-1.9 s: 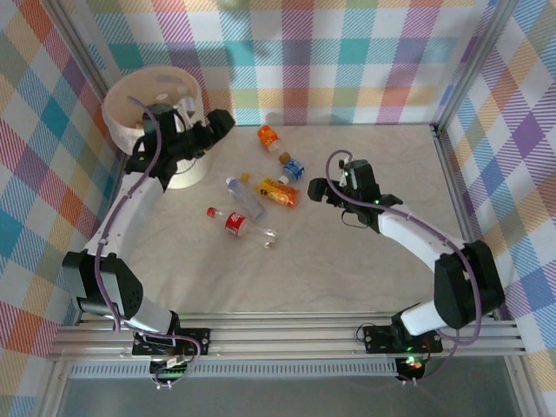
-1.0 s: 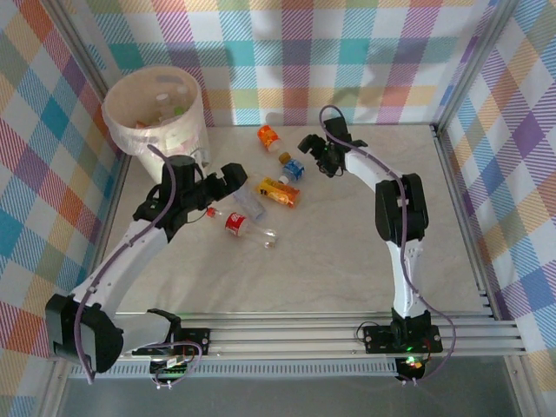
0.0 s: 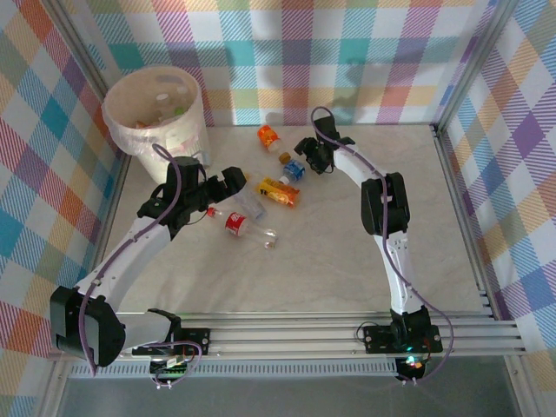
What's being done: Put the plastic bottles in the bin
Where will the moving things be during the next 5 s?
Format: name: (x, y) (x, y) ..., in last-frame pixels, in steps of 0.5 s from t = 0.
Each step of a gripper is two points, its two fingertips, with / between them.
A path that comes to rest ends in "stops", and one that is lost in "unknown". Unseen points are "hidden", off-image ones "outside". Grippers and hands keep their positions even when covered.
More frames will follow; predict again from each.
blue-label water bottle: (296, 167) (306, 158) (314, 163) (305, 173) (291, 175) (285, 173) (271, 169) (235, 152) (172, 97) (148, 97) (135, 107)
robot's left gripper: (217, 189)/(241, 177) (216, 189)/(240, 177) (225, 186)/(248, 176) (256, 186)/(277, 181) (282, 177)/(295, 180) (289, 174)/(296, 177) (277, 171)/(288, 172) (226, 156)/(244, 154) (163, 107)/(182, 99) (134, 81)/(152, 71) (121, 98)/(137, 89)
robot's right gripper: (300, 152)/(312, 164) (308, 143)/(318, 151) (319, 144)/(329, 149) (309, 154)/(317, 157) (287, 150)/(292, 151) (284, 151)/(289, 151) (284, 149)/(299, 152) (298, 152)/(320, 155) (301, 155)/(325, 158) (298, 160)/(319, 161) (296, 167)/(317, 168)

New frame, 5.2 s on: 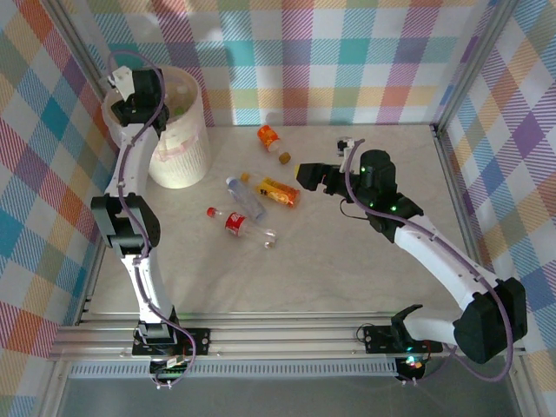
red-label cola bottle: (244, 227) (244, 227) (244, 227) (244, 227) (244, 227) (244, 227) (240, 231) (237, 226) (233, 212) (219, 173) (196, 129)
robot's left gripper: (118, 108)/(134, 98) (115, 108)/(140, 91) (133, 112)/(161, 91) (188, 170)/(215, 150) (214, 196)/(246, 199) (216, 227)/(241, 211) (224, 232)/(238, 217) (223, 228)/(235, 215) (214, 202)/(228, 192) (208, 167)/(225, 163) (181, 94)/(202, 95)
robot's right gripper: (297, 168)/(318, 168) (297, 168)/(319, 168) (298, 168)/(320, 169) (298, 170)/(321, 172) (298, 170)/(321, 171) (298, 173)/(322, 173) (300, 175)/(324, 175) (299, 176)/(323, 176) (291, 182)/(312, 179) (270, 200)/(288, 184) (272, 197)/(290, 181)

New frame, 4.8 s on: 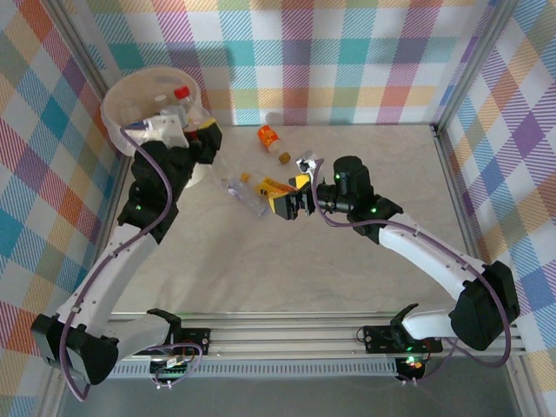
red-label cola bottle: (205, 136) (182, 118) (159, 100) (136, 83) (154, 104) (159, 109) stops
robot's left gripper: (192, 121)/(212, 120) (165, 69)/(187, 69) (131, 45)/(152, 41) (120, 68)/(138, 62) (119, 83)/(148, 71) (122, 87)/(150, 72) (134, 89)/(157, 70) (158, 110)/(175, 89) (180, 149)/(198, 130) (192, 169)/(211, 150) (195, 177)/(215, 157)
robot's right gripper: (271, 199)/(289, 182) (273, 195)/(293, 178) (279, 198)/(300, 180) (282, 200)/(303, 182) (282, 200)/(303, 182) (285, 193)/(310, 180) (283, 204)/(308, 192) (285, 205)/(302, 187) (285, 207)/(294, 185) (286, 207)/(292, 189) (290, 202)/(297, 188)

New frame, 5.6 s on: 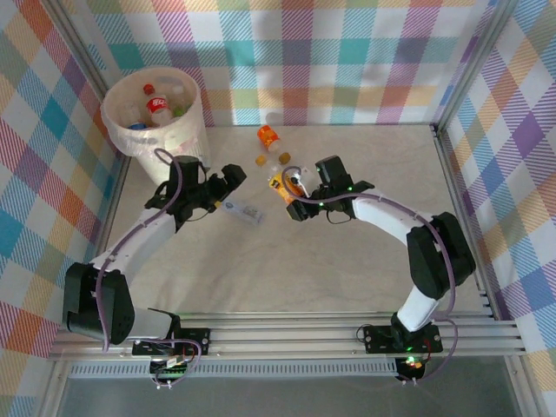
yellow-label juice bottle: (281, 182) (256, 190) (256, 189) (256, 188) (246, 180) (216, 152) (196, 131) (179, 113) (162, 96) (169, 95) (170, 96)
robot's left gripper: (226, 194)/(244, 176) (247, 191)/(263, 175) (254, 189)/(265, 179) (255, 188)/(264, 179) (239, 178)/(250, 170) (208, 148)/(222, 142) (150, 87)/(167, 80) (129, 76)/(145, 69) (148, 92)/(164, 85) (150, 92)/(174, 81) (156, 94)/(182, 80)
robot's right gripper: (288, 210)/(299, 200) (265, 217)/(274, 208) (262, 215)/(273, 205) (261, 218)/(274, 204) (264, 206)/(282, 181) (285, 174)/(315, 159) (289, 172)/(320, 158) (291, 173)/(321, 159) (293, 177)/(323, 163) stops

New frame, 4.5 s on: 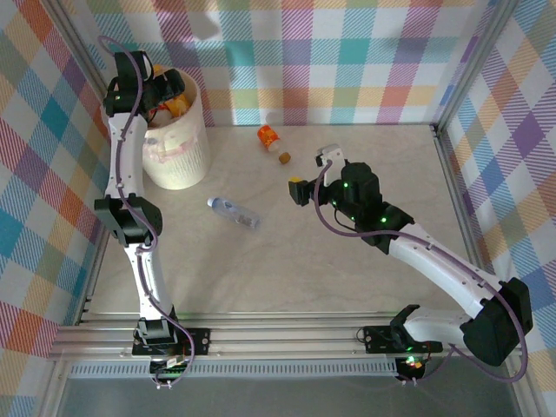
robot's left gripper: (150, 92)/(174, 81) (155, 94)/(182, 80) (167, 88)/(189, 72) (163, 90)/(185, 73) (163, 109)/(189, 91) (196, 192)/(223, 174) (205, 220)/(227, 198) (215, 224)/(232, 202) (225, 215)/(236, 201) (229, 211)/(238, 201) (226, 202)/(236, 192)
robot's right gripper: (292, 179)/(323, 164) (290, 180)/(320, 166) (291, 182)/(320, 169) (293, 181)/(324, 169) (297, 177)/(329, 169) (290, 186)/(319, 175) (284, 192)/(311, 179) (279, 202)/(303, 187) (279, 204)/(303, 189) (279, 205)/(303, 190) (274, 204)/(298, 192)

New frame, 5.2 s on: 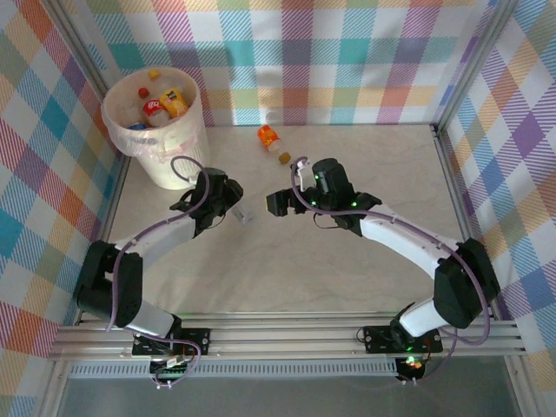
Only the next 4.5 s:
clear bottle with white cap: (232, 201) (210, 172) (171, 130) (153, 118) (136, 106) (131, 104) (137, 107) (141, 108) stops
robot's left gripper: (224, 197)/(235, 188) (207, 178)/(218, 171) (161, 124)/(176, 117) (130, 83)/(146, 75) (105, 81)/(121, 74) (101, 90)/(127, 85) (100, 93)/(131, 82) (119, 99)/(147, 81) (171, 107)/(190, 90) (191, 157)/(209, 143)
robot's right gripper: (268, 200)/(291, 191) (255, 203)/(275, 199) (243, 199)/(262, 193) (244, 198)/(263, 192) (249, 198)/(270, 190) (251, 200)/(272, 192) (251, 200)/(273, 192) (254, 195)/(278, 184) (270, 168)/(295, 164) (271, 155)/(293, 152)

